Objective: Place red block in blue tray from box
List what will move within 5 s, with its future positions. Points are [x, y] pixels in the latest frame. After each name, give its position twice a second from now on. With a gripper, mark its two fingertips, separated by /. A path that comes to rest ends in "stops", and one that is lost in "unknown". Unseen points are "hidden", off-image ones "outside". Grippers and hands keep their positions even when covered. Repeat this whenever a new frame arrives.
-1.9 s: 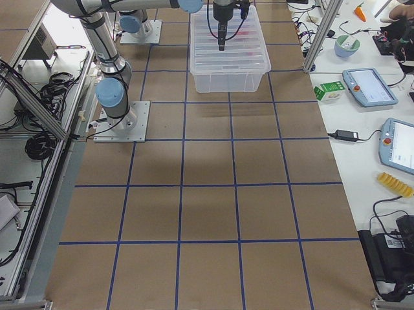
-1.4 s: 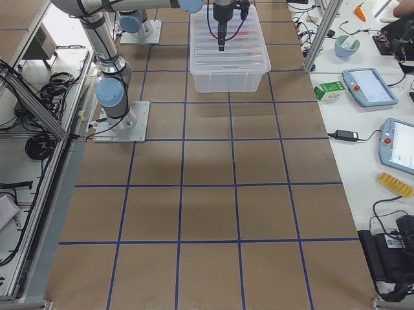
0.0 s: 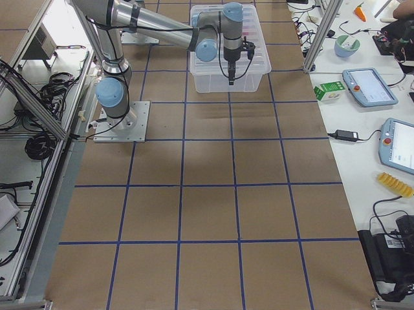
clear plastic box lid: [229, 39] [230, 48] [231, 58] [232, 61] stops
robot's left gripper: outside outside outside outside [218, 1]/[216, 8] [215, 12]/[213, 19] [212, 18]/[212, 25] [211, 24]/[213, 31] [210, 27]/[212, 35] [211, 29]/[213, 37] [212, 32]/[214, 40]
robot's right gripper: [231, 73]/[231, 85] [233, 83]/[233, 95] [234, 94]/[234, 106] [234, 100]/[234, 112] [237, 81]/[238, 95] [234, 38]/[235, 53] [230, 32]/[229, 46] [229, 33]/[228, 46] [229, 36]/[228, 49] stops

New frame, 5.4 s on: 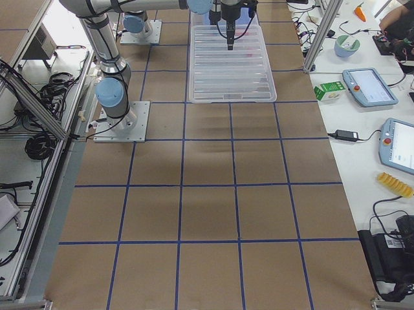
clear plastic box lid: [232, 64] [232, 64] [232, 64] [232, 64] [232, 64] [232, 64] [232, 64] [232, 64] [232, 64] [231, 62] [231, 56]
robot's left gripper: [213, 34]/[214, 42] [213, 36]/[215, 43] [214, 39]/[215, 42] [219, 29]/[220, 31] [222, 7]/[222, 10] outside [224, 8]/[224, 10] [223, 16]/[223, 18] [224, 11]/[224, 16] outside/[228, 0] outside/[228, 1]
robot's right gripper: [231, 37]/[230, 50] [231, 37]/[230, 50] [231, 37]/[230, 50] [231, 37]/[230, 50] [231, 38]/[231, 51] [234, 44]/[234, 58] [236, 60]/[237, 74] [229, 90]/[229, 106] [225, 104]/[225, 119] [224, 104]/[224, 119] [223, 96]/[224, 111]

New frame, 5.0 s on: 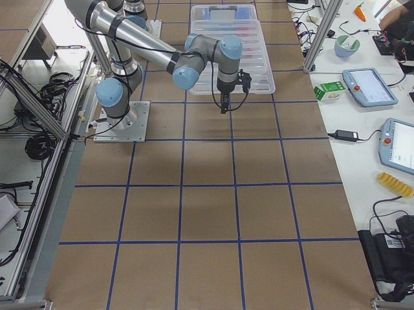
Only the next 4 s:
clear plastic box lid: [231, 57] [230, 43] [229, 41] stops
robot's left gripper: outside/[229, 0] outside/[225, 3] outside outside outside outside stops
robot's right gripper: [223, 97]/[223, 112] [224, 82]/[225, 96] [224, 77]/[226, 90] [227, 61]/[229, 75] [222, 35]/[222, 48] stops

